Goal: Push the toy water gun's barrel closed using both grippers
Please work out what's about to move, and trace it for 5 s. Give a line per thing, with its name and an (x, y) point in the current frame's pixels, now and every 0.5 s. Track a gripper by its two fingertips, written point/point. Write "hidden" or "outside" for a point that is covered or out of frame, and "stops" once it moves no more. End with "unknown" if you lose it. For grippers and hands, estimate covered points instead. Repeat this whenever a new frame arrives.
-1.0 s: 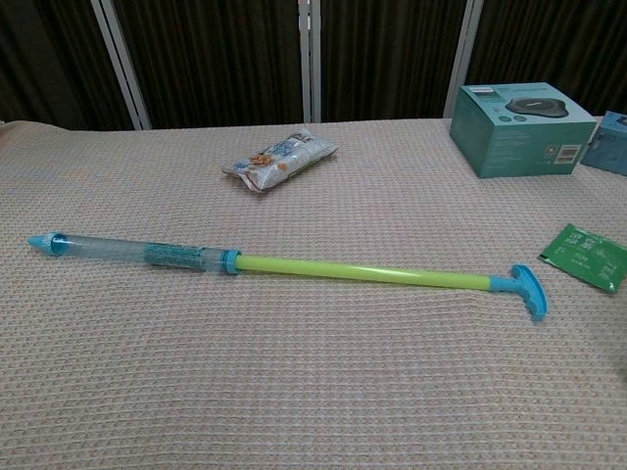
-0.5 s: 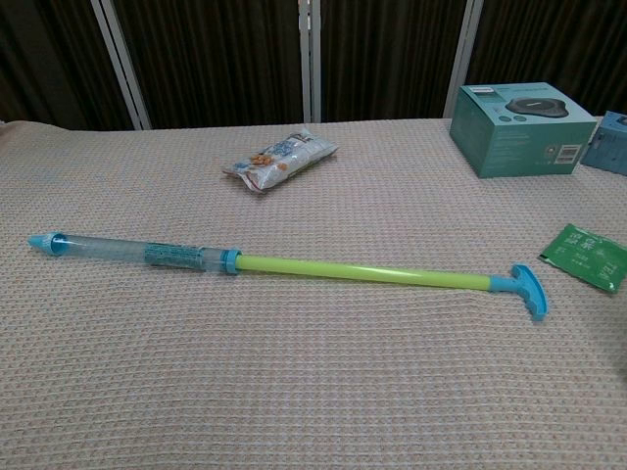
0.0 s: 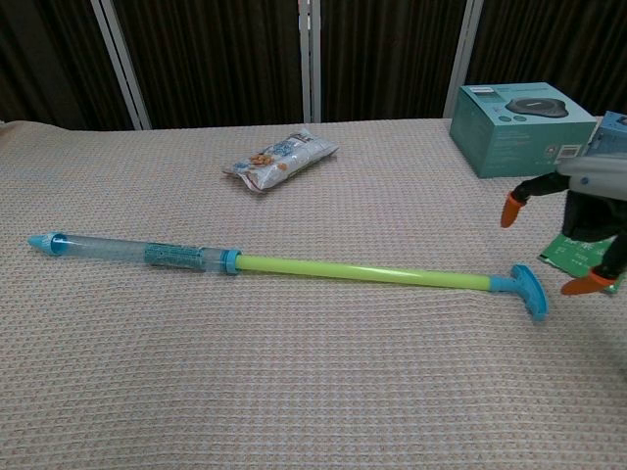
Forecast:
green and blue toy water gun: (287, 266) (287, 266) (287, 266) (288, 267) (298, 251) (312, 247) (316, 244) (323, 241) (328, 240) (326, 229) (331, 225)
left gripper: outside outside outside outside outside (83, 164)/(41, 250) (115, 207)/(87, 255) (116, 221)/(103, 244) (121, 220)/(114, 239) (166, 213)/(159, 233) (223, 210)/(217, 232)
right gripper: (505, 226)/(562, 291) (467, 264)/(496, 297) (476, 274)/(499, 304) (477, 277)/(489, 301) (487, 259)/(490, 280) (500, 252)/(504, 273) (505, 249)/(507, 269) (510, 246)/(513, 265) (515, 245)/(516, 264) (476, 233)/(475, 252) (434, 225)/(434, 245)

